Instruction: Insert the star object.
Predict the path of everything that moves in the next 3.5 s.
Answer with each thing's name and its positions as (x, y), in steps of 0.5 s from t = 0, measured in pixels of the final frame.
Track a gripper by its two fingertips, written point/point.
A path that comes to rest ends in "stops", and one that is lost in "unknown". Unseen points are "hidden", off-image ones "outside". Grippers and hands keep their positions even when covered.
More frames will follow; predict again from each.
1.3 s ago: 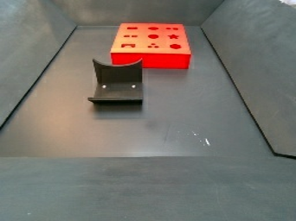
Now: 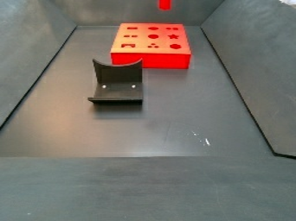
red star peg: (165, 4) (172, 10) (174, 15) (174, 19) (174, 20) (172, 22) (171, 29) (165, 32)
red board with shaped holes: (151, 46) (151, 46) (151, 46) (151, 46) (150, 46) (149, 45) (147, 45) (141, 45)
robot gripper: outside (168, 0)/(180, 3) (169, 5)/(181, 7) (170, 9)/(182, 12) (170, 11)/(182, 13) (169, 12)/(180, 15) (167, 21)/(178, 24) (161, 26)/(172, 29)

